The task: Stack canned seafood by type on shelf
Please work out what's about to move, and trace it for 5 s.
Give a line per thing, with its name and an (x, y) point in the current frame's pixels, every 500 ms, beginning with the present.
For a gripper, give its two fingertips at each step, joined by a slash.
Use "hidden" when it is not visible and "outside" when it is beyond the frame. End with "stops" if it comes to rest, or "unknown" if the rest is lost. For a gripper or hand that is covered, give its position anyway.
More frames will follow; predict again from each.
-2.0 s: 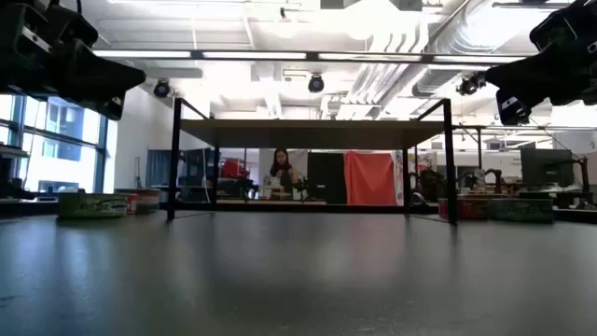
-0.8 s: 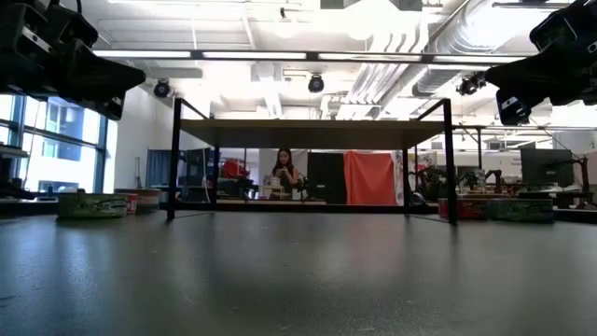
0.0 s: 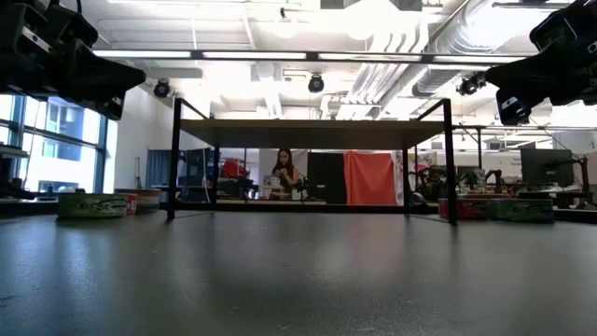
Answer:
green tuna can: hidden hidden hidden hidden hidden (593, 223) (447, 221) (366, 220) (352, 219) (352, 219) (345, 215)
left gripper: (145, 77)/(143, 73) (145, 77)/(143, 73) (145, 77)/(143, 73) (145, 77)/(143, 73) (145, 77)/(143, 73) (145, 77)/(143, 73) (147, 67)/(144, 63) outside outside (318, 174)/(311, 179) (310, 180)/(302, 184)
right gripper: (485, 77)/(488, 72) outside outside outside outside outside (429, 196)/(440, 196) (379, 128)/(387, 128) (395, 151)/(402, 152) (429, 197)/(437, 199) (423, 208)/(431, 211)

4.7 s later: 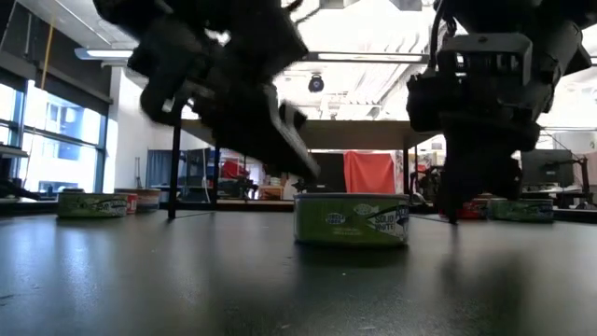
green tuna can: (352, 219) (341, 213) (321, 201) (274, 181) (258, 181) (272, 162) (280, 111) (287, 60) (331, 56) (383, 104) (390, 116)
left gripper: (318, 174)/(311, 179) (305, 183)/(297, 187) (286, 194)/(276, 197) (239, 190)/(228, 191) (193, 127)/(186, 126) (174, 56)/(168, 57) outside outside outside outside outside
right gripper: (442, 216)/(451, 217) (411, 204)/(418, 207) (368, 171)/(374, 175) (307, 74)/(312, 77) (282, 61)/(289, 65) (266, 94)/(274, 99) (275, 67)/(282, 73) (284, 39)/(290, 47) (329, 52)/(333, 58) (381, 105)/(385, 105) (387, 119)/(391, 118)

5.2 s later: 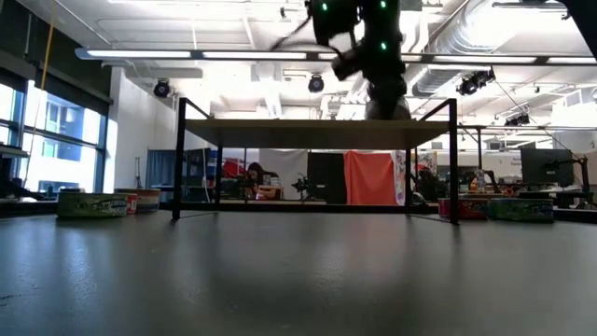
right gripper: (385, 119)/(389, 118) (383, 116)/(385, 113) (386, 114)/(389, 112) (386, 112)/(389, 111) (385, 119)/(389, 119) (388, 119)/(391, 119) (387, 62)/(391, 62) outside outside outside (357, 195)/(368, 195)

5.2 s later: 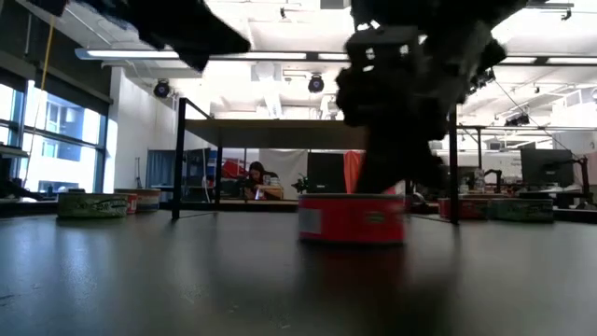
red seafood can: (352, 219) (343, 218) (335, 217) (322, 211) (287, 185) (293, 188) (295, 188) stops
left gripper: (250, 45)/(244, 50) (265, 96)/(259, 101) (280, 147)/(274, 152) (288, 194)/(282, 198) (271, 222)/(263, 224) (230, 193)/(223, 197) (201, 133)/(194, 138) (171, 73)/(165, 78) (160, 61)/(155, 68) (154, 61)/(148, 67) (149, 61)/(144, 67)
right gripper: (357, 195)/(368, 195) (366, 206)/(376, 207) (374, 218)/(383, 220) (370, 212)/(378, 215) (317, 139)/(325, 142) (293, 48)/(298, 49) (295, 90)/(310, 91) (296, 132)/(322, 133) (287, 140)/(320, 142) (286, 153)/(323, 161) (283, 176)/(318, 184)

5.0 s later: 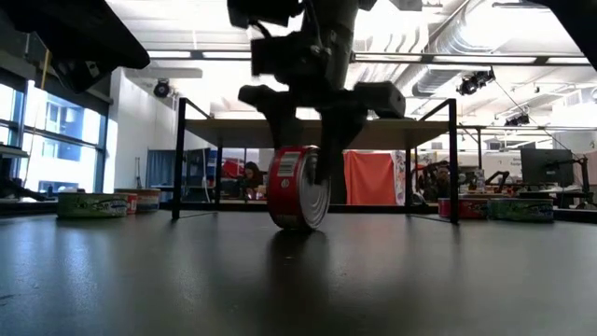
red seafood can: (298, 189) (260, 130) (291, 49) (315, 83) (339, 117) (343, 124) (343, 124) (343, 124) (343, 124) (345, 124) (348, 123)
left gripper: (149, 61)/(144, 67) (150, 62)/(145, 67) (155, 68)/(149, 75) (168, 74)/(162, 81) (180, 80)/(175, 87) (186, 73)/(180, 79) (197, 39)/(191, 43) outside (295, 85)/(291, 88) (306, 97)/(302, 100) (319, 113)/(315, 114)
right gripper: (283, 176)/(318, 184) (260, 126)/(279, 126) (288, 49)/(296, 46) (317, 77)/(324, 80) (345, 106)/(352, 114) (358, 106)/(366, 113) (370, 67)/(375, 71) (370, 10)/(375, 12) outside outside outside

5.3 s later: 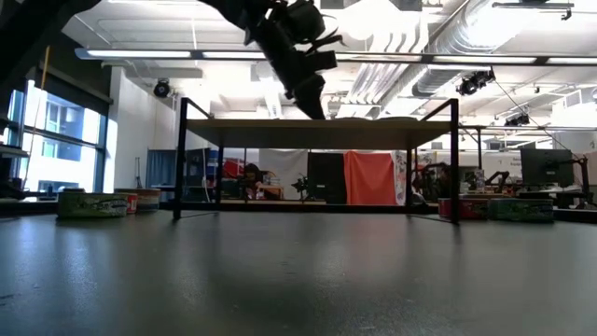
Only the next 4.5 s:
green tuna can: (521, 210) (521, 210) (521, 210) (521, 210) (521, 210) (521, 210) (525, 211) (543, 211) (555, 211) (546, 212)
left gripper: (327, 122)/(323, 123) (309, 90)/(305, 92) (280, 52)/(276, 54) (222, 4)/(218, 5) outside outside outside outside outside outside
right gripper: outside outside (448, 37)/(453, 38) (478, 111)/(483, 113) (463, 163)/(468, 163) (487, 181)/(491, 181) (518, 192)/(524, 192) (551, 199)/(558, 199) (554, 199)/(561, 199) (540, 199)/(548, 199)

